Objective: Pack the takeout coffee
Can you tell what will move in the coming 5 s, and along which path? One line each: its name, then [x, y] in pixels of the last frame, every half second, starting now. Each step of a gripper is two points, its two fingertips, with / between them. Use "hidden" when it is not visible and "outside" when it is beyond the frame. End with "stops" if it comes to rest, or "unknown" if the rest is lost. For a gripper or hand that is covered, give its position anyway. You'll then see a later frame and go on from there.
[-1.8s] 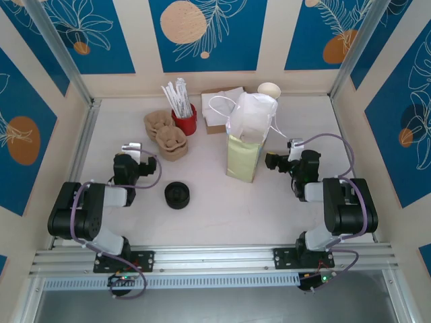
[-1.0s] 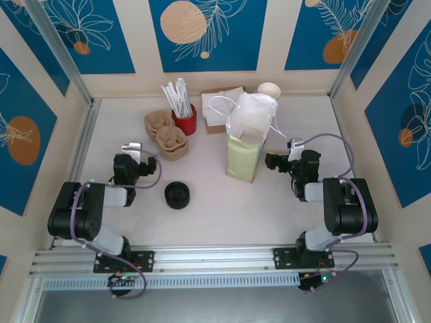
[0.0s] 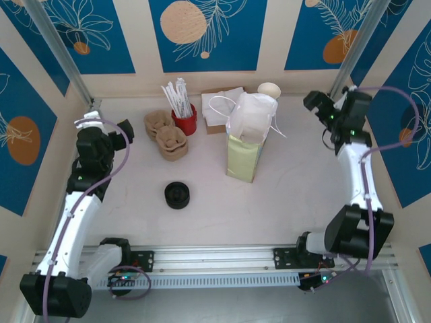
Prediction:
green paper cup: [267, 95] [267, 95] [267, 95] [267, 95] [267, 95] [268, 93] [271, 84] [274, 74] [287, 70] [311, 111] [287, 155]
robot's left gripper: [97, 132]/[124, 123] [101, 140]/[127, 131] [108, 142]/[133, 134] [107, 141]/[133, 134] [107, 141]/[132, 134] [107, 141]/[133, 134] [107, 141]/[133, 134] [107, 141]/[133, 134] [108, 141]/[133, 134] [117, 149]/[140, 141] [130, 162]/[151, 153]
robot's right gripper: [309, 98]/[327, 112] [280, 87]/[292, 98] [279, 89]/[287, 96] [278, 92]/[284, 97] [279, 91]/[282, 94] [279, 91]/[282, 94] [279, 92]/[280, 94] [282, 83]/[283, 83] [305, 60]/[305, 60] [327, 113]/[327, 113] [311, 169]/[311, 169]

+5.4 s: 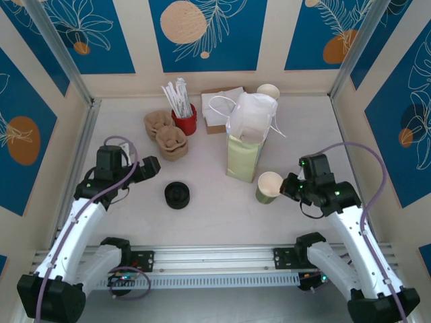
green paper cup: [269, 188] [242, 201] [214, 201] [204, 196] [207, 196] [209, 196] stops
black cup lid: [177, 194] [177, 194] [177, 194] [177, 194] [177, 194] [177, 194] [177, 194] [178, 194] [178, 184] [178, 174] [182, 169]
robot's left gripper: [136, 171]/[157, 164] [143, 181]/[163, 176] [150, 190]/[168, 186] [154, 190]/[168, 186] [158, 193]/[170, 190] [161, 194]/[171, 192] [164, 192]/[171, 191] [165, 193]/[170, 192] [165, 188]/[167, 188] [165, 172]/[166, 172] [176, 171]/[176, 171]
robot's right gripper: [285, 186]/[285, 187] [257, 201]/[258, 201] [224, 194]/[224, 194] [218, 190]/[218, 190] [221, 189]/[221, 189] [219, 190]/[223, 191] [217, 187]/[227, 188] [217, 182]/[227, 183] [220, 179]/[229, 180] [211, 177]/[220, 177] [196, 169]/[207, 169]

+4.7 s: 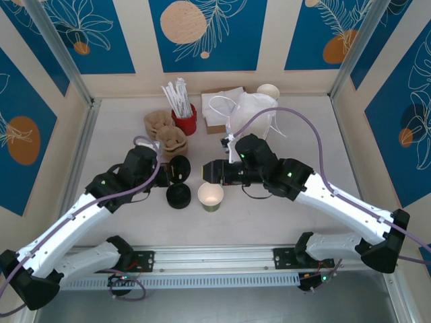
black cup lid: [178, 169] [184, 169] [190, 170] [193, 170] [205, 173] [217, 178] [225, 186] [227, 190] [229, 192] [230, 190] [229, 184]
robot's left gripper: [170, 170]/[170, 170] [178, 169]/[179, 169] [182, 170]/[182, 170] [182, 169]/[184, 169] [173, 162]/[187, 168] [190, 168]/[197, 187] [208, 180]/[208, 204] [216, 186]/[215, 198] [219, 192]/[218, 200] [220, 192]/[220, 195] [219, 187]/[219, 189]
robot's right gripper: [202, 173]/[212, 172] [194, 170]/[206, 170] [195, 169]/[206, 169] [202, 169]/[205, 169] [215, 165]/[217, 165] [226, 179]/[228, 180] [233, 187]/[234, 188] [234, 192]/[236, 193] [236, 194]/[237, 195] [234, 189]/[240, 192] [242, 179]/[251, 184]

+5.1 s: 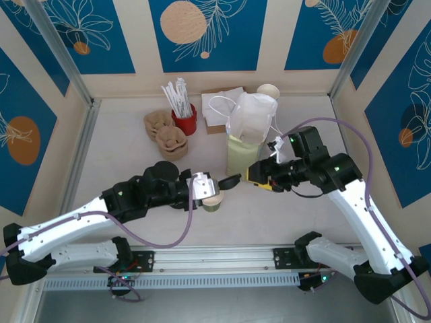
black cup lid: [228, 182] [208, 170] [197, 170] [204, 184] [207, 188] [208, 190] stops
robot's left gripper: [216, 184]/[217, 186] [199, 173]/[199, 174] [188, 171]/[188, 171] [196, 184]/[196, 184] [198, 186]/[199, 186] [198, 187]/[200, 187] [197, 188]/[201, 187] [197, 191]/[201, 189] [195, 193]/[201, 191] [192, 192]/[200, 190] [192, 189]/[202, 187]
robot's right gripper: [246, 178]/[255, 182] [250, 184]/[257, 186] [242, 190]/[249, 194] [237, 192]/[243, 197] [230, 192]/[237, 197] [227, 189]/[233, 194] [226, 189]/[233, 195] [224, 191]/[232, 196] [222, 193]/[230, 198] [217, 189]/[226, 195] [214, 190]/[226, 195]

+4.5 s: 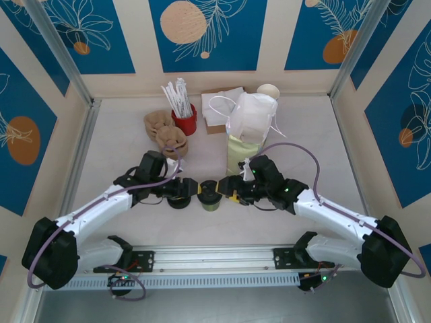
robot's left gripper: [192, 192]/[200, 190] [192, 189]/[201, 187] [194, 188]/[202, 187] [196, 187]/[204, 186] stops

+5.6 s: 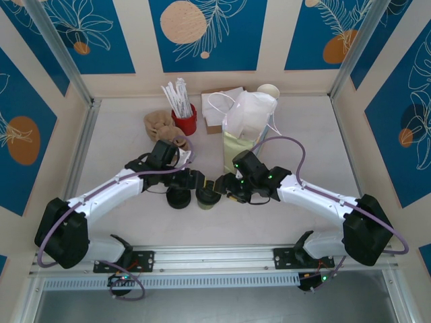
brown pulp cup carrier: [166, 133] [166, 133] [166, 133] [166, 133] [166, 133] [166, 133] [166, 133] [166, 129] [169, 126] [178, 123] [187, 120]
robot's left gripper: [198, 184]/[206, 184] [196, 183]/[205, 182] [192, 173]/[203, 174] [173, 152]/[188, 151] [155, 147]/[168, 139] [154, 147]/[164, 139] [161, 146]/[165, 141] [163, 140]/[165, 139] [160, 128]/[161, 127] [149, 119]/[150, 119] [166, 129]/[167, 129]
robot's right gripper: [216, 190]/[228, 195] [217, 190]/[229, 195] [217, 187]/[229, 192] [230, 182]/[241, 186] [248, 174]/[258, 178] [258, 177]/[268, 182] [260, 178]/[269, 183] [260, 178]/[269, 183] [260, 178]/[269, 184] [255, 173]/[263, 176] [242, 161]/[247, 160]

